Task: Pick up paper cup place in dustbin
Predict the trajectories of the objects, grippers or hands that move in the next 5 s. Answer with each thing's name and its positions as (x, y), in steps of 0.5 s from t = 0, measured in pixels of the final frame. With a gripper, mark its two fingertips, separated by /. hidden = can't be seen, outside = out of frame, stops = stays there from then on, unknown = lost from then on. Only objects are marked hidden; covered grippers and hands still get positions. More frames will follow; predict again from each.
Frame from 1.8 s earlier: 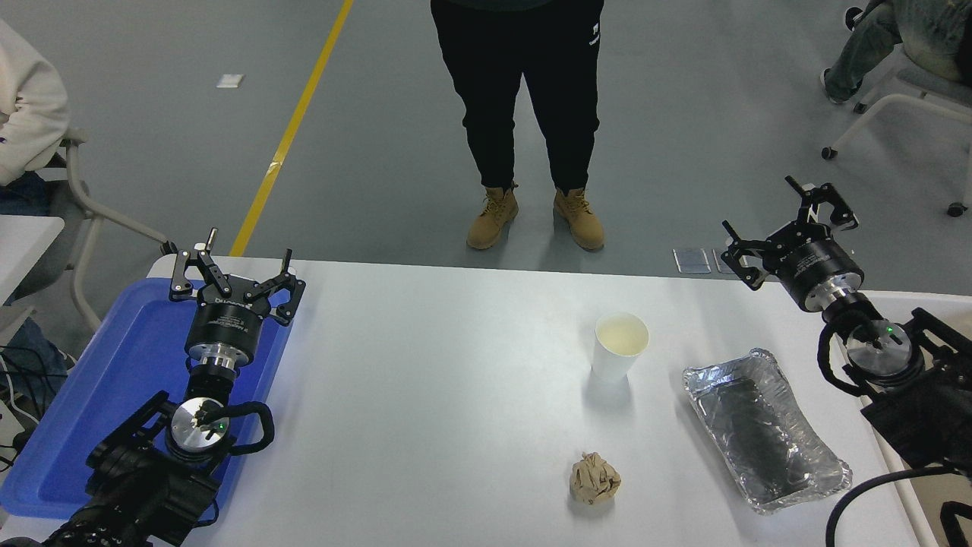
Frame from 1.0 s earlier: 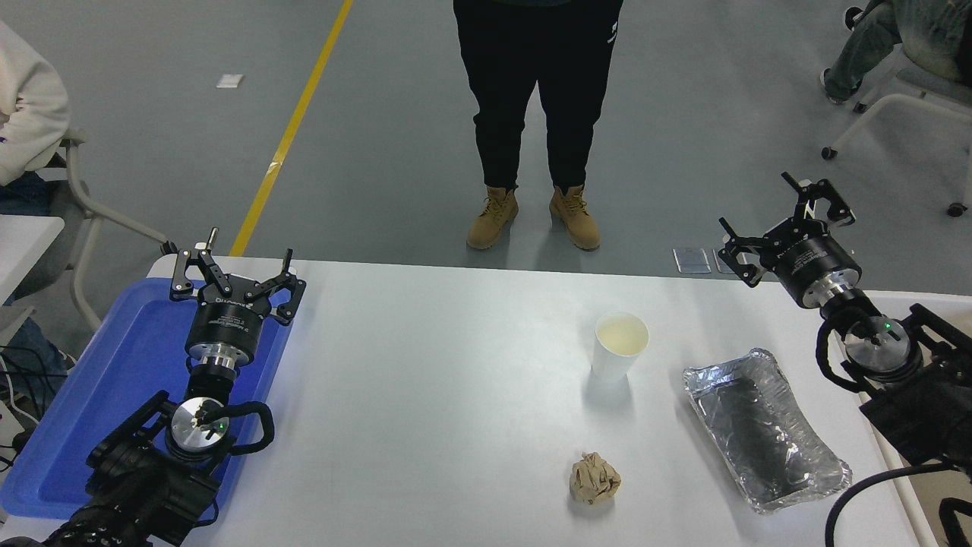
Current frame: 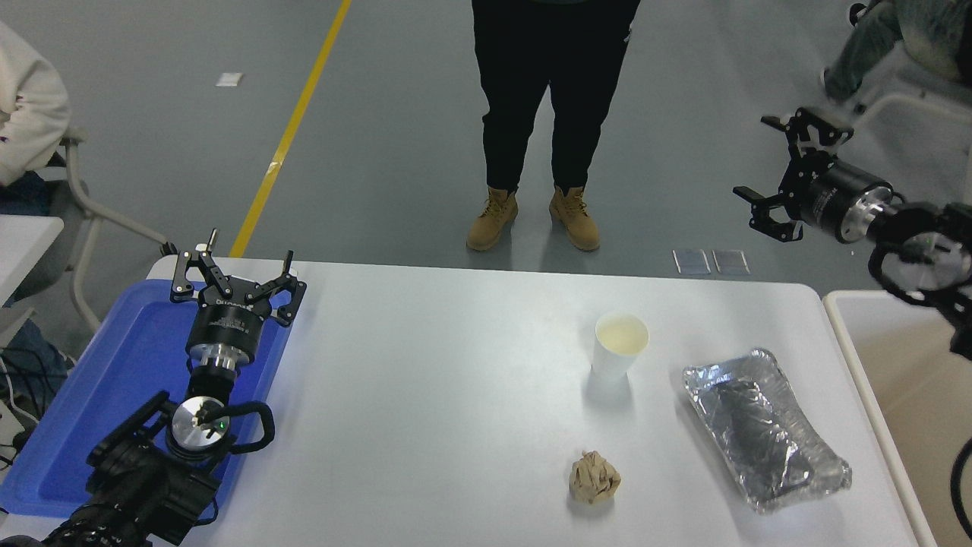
robot's right gripper: (762, 121)/(738, 185) (750, 128)/(761, 189) (749, 176)/(788, 226) (714, 251)/(773, 274) (661, 317)/(728, 309) (669, 318)/(742, 301) (651, 286)/(724, 275) (648, 286)/(711, 270) (628, 313)/(687, 301) (624, 337)/(677, 327) (648, 334)/(648, 334)

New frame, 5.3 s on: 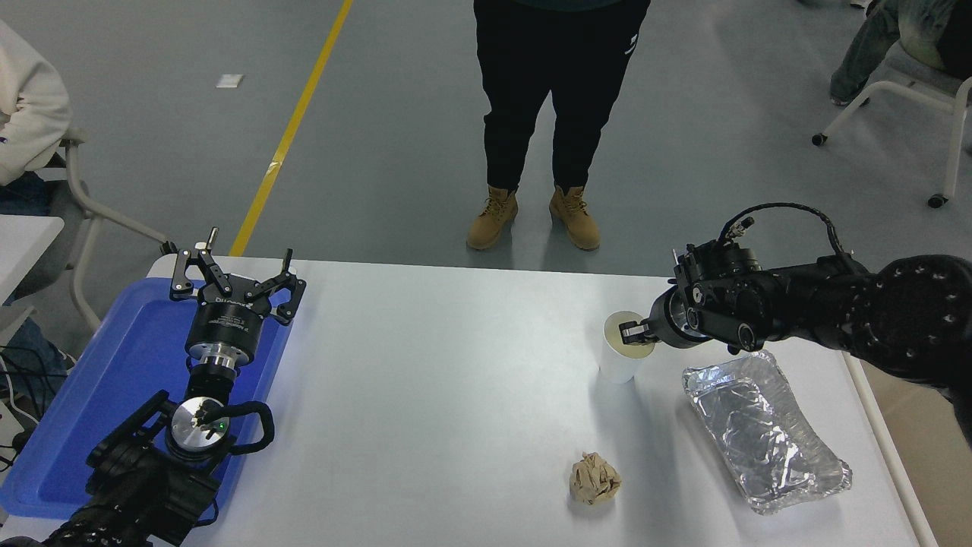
white paper cup: (626, 346) (645, 312) (710, 227) (791, 176) (884, 179) hidden hidden hidden hidden (960, 424) hidden
robot's right gripper: (646, 334)/(646, 334) (658, 304)/(658, 304) (725, 216)/(725, 216) (823, 154)/(823, 154) outside outside outside outside outside outside (925, 375)/outside

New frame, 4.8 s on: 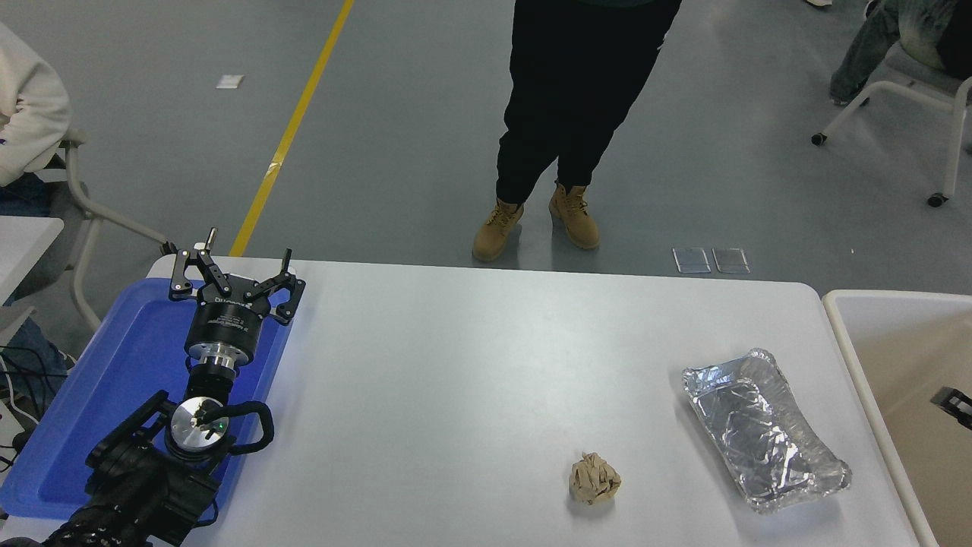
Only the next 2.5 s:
robot's right gripper: (958, 406)/outside (883, 287)/(940, 324) (801, 191)/(864, 211) (681, 223)/(746, 219) (623, 292)/(689, 277) (639, 327)/(712, 320)

